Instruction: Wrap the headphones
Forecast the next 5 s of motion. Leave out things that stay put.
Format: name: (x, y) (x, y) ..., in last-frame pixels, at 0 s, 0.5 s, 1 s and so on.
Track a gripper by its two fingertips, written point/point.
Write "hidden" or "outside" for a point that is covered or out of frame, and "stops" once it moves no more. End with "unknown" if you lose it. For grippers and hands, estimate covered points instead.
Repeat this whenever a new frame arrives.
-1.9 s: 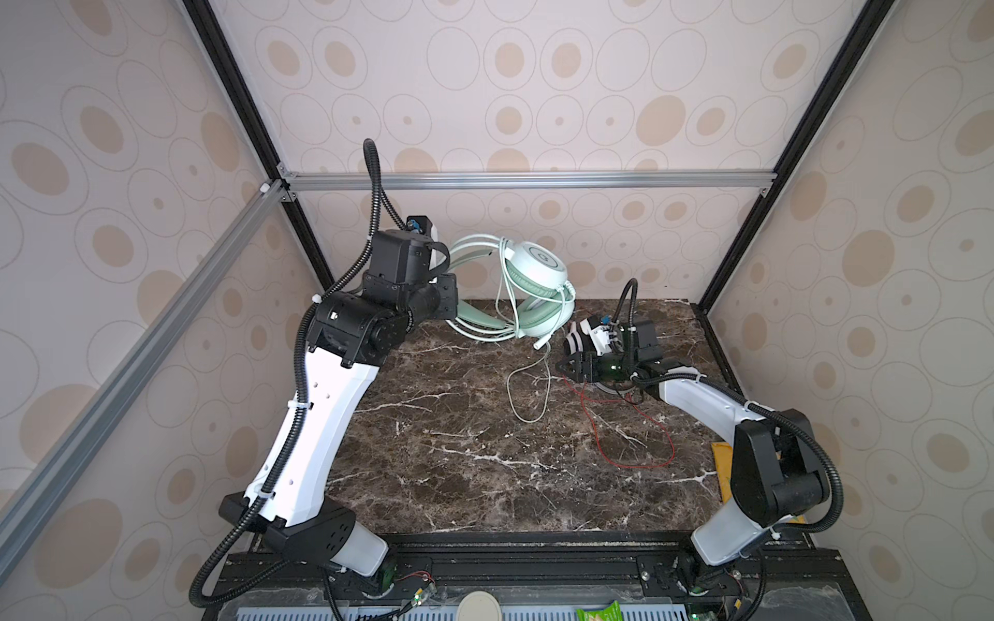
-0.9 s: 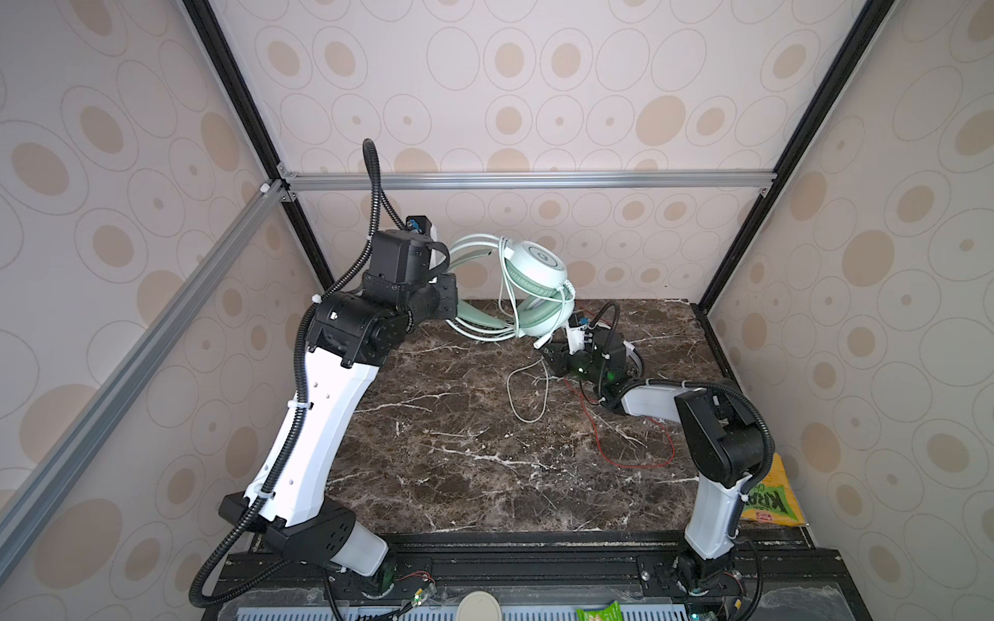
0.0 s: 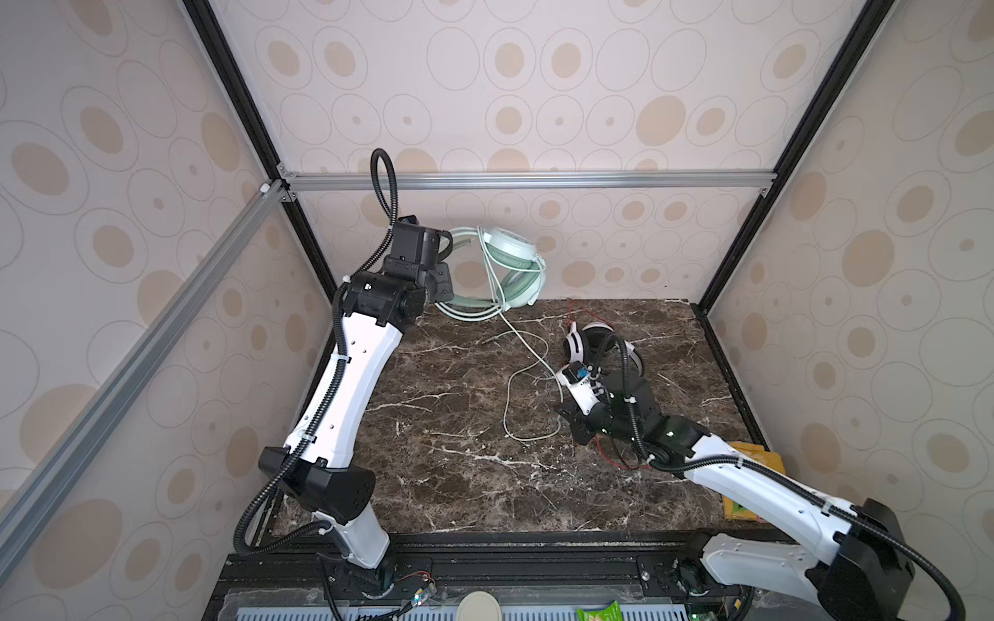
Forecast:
mint green headphones: (494, 275) (496, 305) (508, 355) (511, 385) (536, 404) (519, 375) (513, 351) (517, 342) (517, 342) (517, 337) (513, 328)
left gripper: (449, 286)/(450, 298) (459, 310)/(459, 322) (484, 349)/(480, 359) (486, 369)/(481, 379) (500, 385)/(495, 396) (476, 366)/(473, 376) (464, 348)/(463, 359) (469, 339)/(469, 350) (469, 338)/(469, 349) (469, 335)/(469, 346) (461, 331)/(461, 342)
right gripper: (556, 404)/(558, 408) (575, 418)/(577, 423) (574, 426)/(576, 430) (575, 415)/(576, 419) (556, 365)/(558, 369) (567, 382)/(572, 394) (574, 397)/(580, 412) (573, 403)/(578, 418) stops

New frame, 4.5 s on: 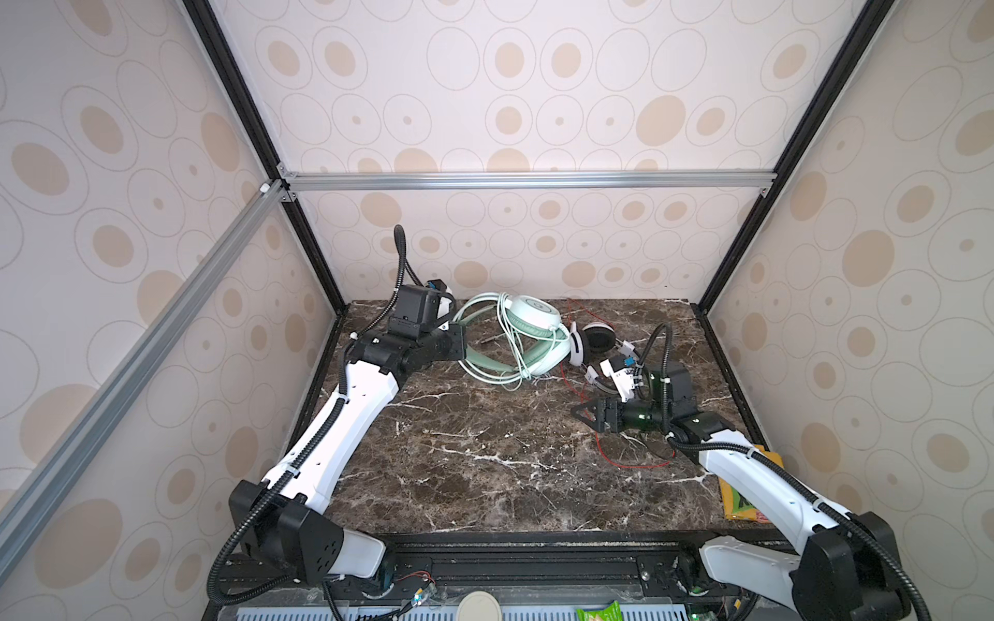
mint green headphones: (517, 337) (513, 328) (501, 310) (495, 289) (498, 266) (502, 259) (502, 250) (492, 236) (486, 242) (483, 265) (485, 300)
left gripper: (469, 335)/(469, 346) (461, 331)/(461, 342) (448, 318)/(449, 329) (441, 300)/(442, 311) (441, 279)/(443, 289) (446, 273)/(447, 283) (445, 265)/(447, 276) (440, 259)/(443, 270) (439, 264)/(442, 274) (439, 280)/(441, 291) (451, 307)/(451, 317)
right gripper: (570, 404)/(573, 419) (568, 402)/(571, 418) (542, 387)/(545, 403) (515, 373)/(519, 389) (502, 362)/(509, 377) (494, 357)/(504, 372) (496, 358)/(503, 367) (518, 386)/(521, 391) (555, 418)/(558, 422) (589, 437)/(592, 442) (598, 440)/(600, 445)

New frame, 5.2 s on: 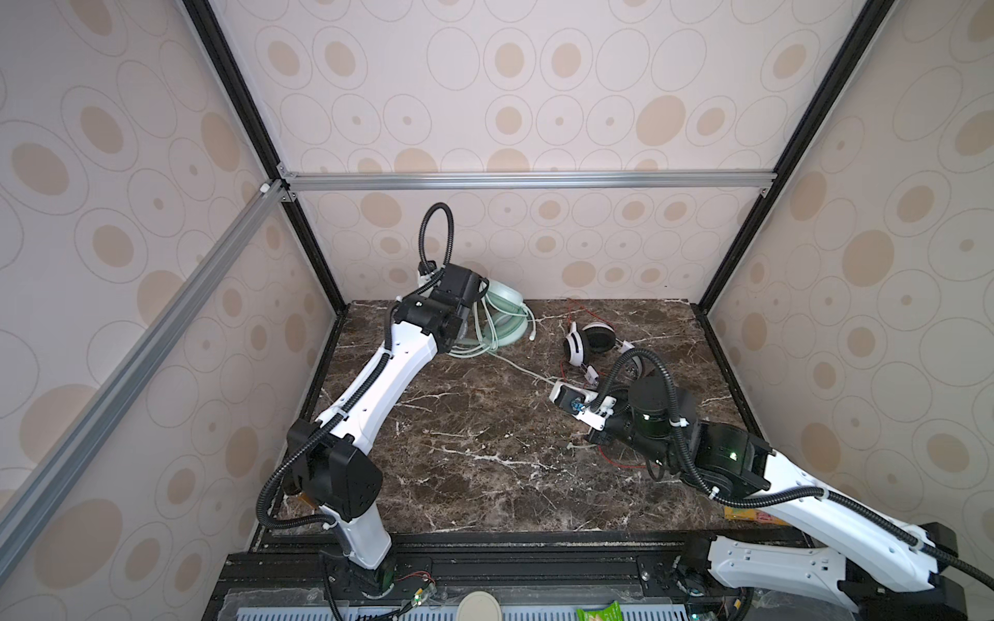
mint green headphones: (491, 318) (495, 356) (519, 379) (530, 376) (531, 356) (523, 326) (521, 315) (522, 312) (523, 308) stops
left gripper: (464, 321)/(463, 332) (477, 351)/(474, 360) (480, 366)/(477, 377) (486, 363)/(483, 374) (479, 346)/(477, 357) (465, 320)/(463, 331) (463, 312)/(462, 323) (464, 309)/(464, 320) stops
right gripper: (589, 433)/(590, 438) (551, 380)/(553, 385) (545, 337)/(547, 342) (544, 295)/(545, 300) (555, 322)/(557, 327) (566, 365)/(569, 375) (553, 383)/(558, 398) (534, 380)/(540, 394) (517, 377)/(522, 389) (504, 378)/(507, 391) (500, 383)/(501, 397)

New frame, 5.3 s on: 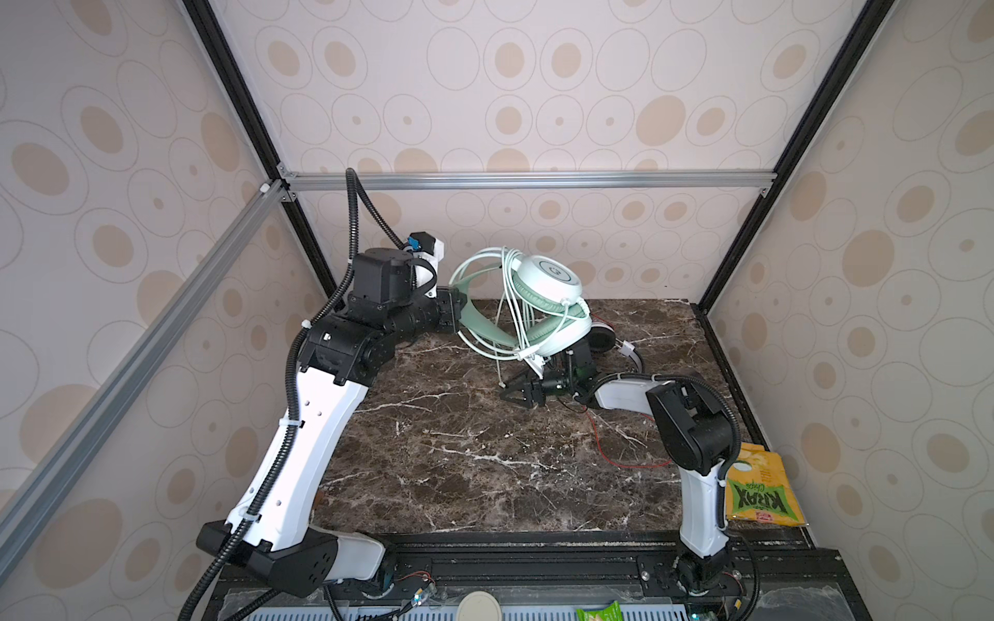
mint green headphones: (525, 304) (525, 304) (525, 304) (506, 299) (487, 316) (485, 354) (504, 408) (523, 440) (530, 439) (527, 448) (521, 462)
left gripper: (466, 303)/(466, 314) (466, 303)/(466, 314) (466, 303)/(466, 314) (450, 304)/(451, 315) (438, 322)/(439, 333) (448, 355)/(446, 365) (478, 395)/(473, 404) (501, 409)/(495, 417) (508, 409)/(502, 417) (508, 415)/(500, 423) (504, 423)/(497, 431)
right gripper: (500, 385)/(500, 397) (500, 384)/(500, 396) (498, 388)/(499, 395) (509, 408)/(511, 413) (532, 440)/(534, 445) (550, 449)/(551, 454) (557, 433)/(559, 438) (558, 428)/(560, 433) (560, 411)/(561, 416) (557, 414)/(559, 418) (553, 426)/(555, 430)

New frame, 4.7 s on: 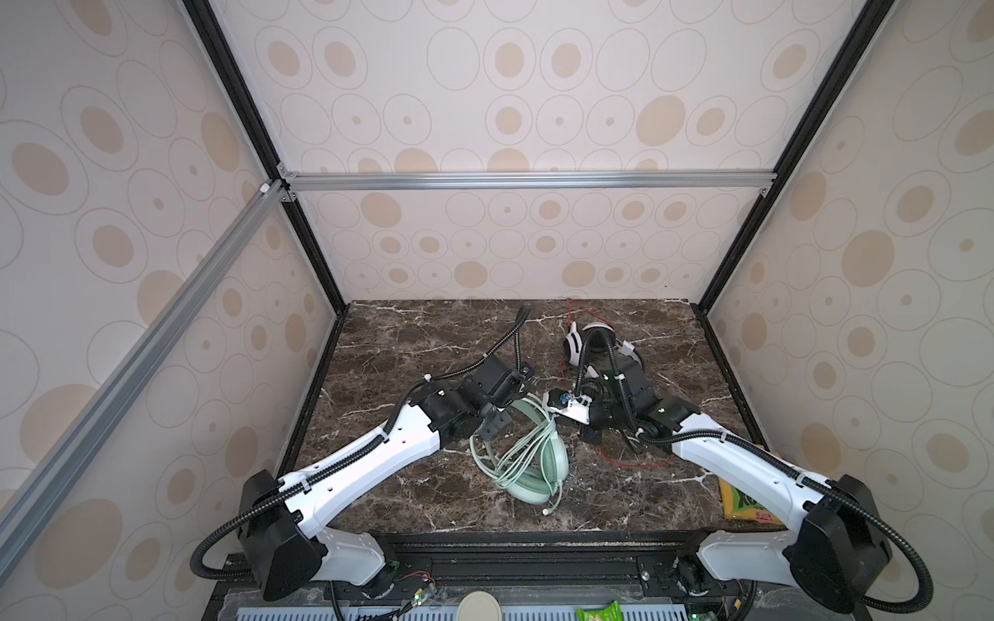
mint green headphones: (525, 455) (519, 467) (526, 471) (533, 471) (543, 456) (552, 441) (534, 393) (466, 354) (444, 340) stops
left gripper: (506, 419)/(499, 427) (503, 425)/(495, 433) (508, 425)/(500, 433) (514, 423)/(504, 431) (520, 412)/(511, 420) (526, 400)/(518, 408) (500, 369)/(494, 377) (432, 351)/(430, 360) (413, 346)/(412, 356) (413, 342)/(412, 351) (415, 334)/(410, 359)
right gripper: (556, 419)/(558, 424) (551, 430)/(553, 435) (557, 433)/(559, 437) (566, 433)/(568, 438) (587, 422)/(590, 434) (608, 411)/(611, 429) (623, 421)/(624, 446) (617, 433)/(620, 458) stops

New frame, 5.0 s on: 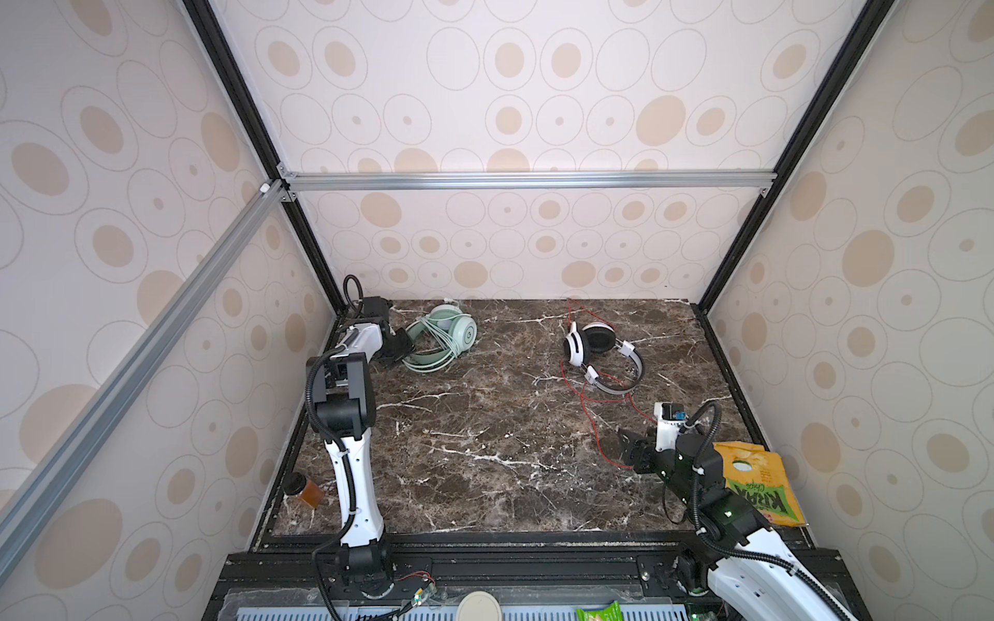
white and black headphones with red cable: (601, 354) (601, 354) (601, 354) (601, 354) (601, 354) (601, 354) (600, 354) (590, 358) (576, 351) (542, 363) (495, 405)
left gripper: (415, 334)/(410, 359) (402, 317)/(402, 340) (499, 321)/(497, 345) (502, 324)/(500, 347) (506, 327)/(503, 350) (504, 326)/(501, 349) (485, 316)/(483, 339) (475, 310)/(473, 333) (472, 307)/(471, 331) stops
right gripper: (618, 433)/(621, 458) (623, 436)/(623, 461) (610, 382)/(610, 405) (609, 363)/(613, 385) (608, 344)/(616, 364) (603, 332)/(613, 348) (594, 334)/(606, 348) (585, 337)/(596, 346) (582, 324)/(590, 334) (559, 340)/(562, 352) (514, 380)/(517, 393)

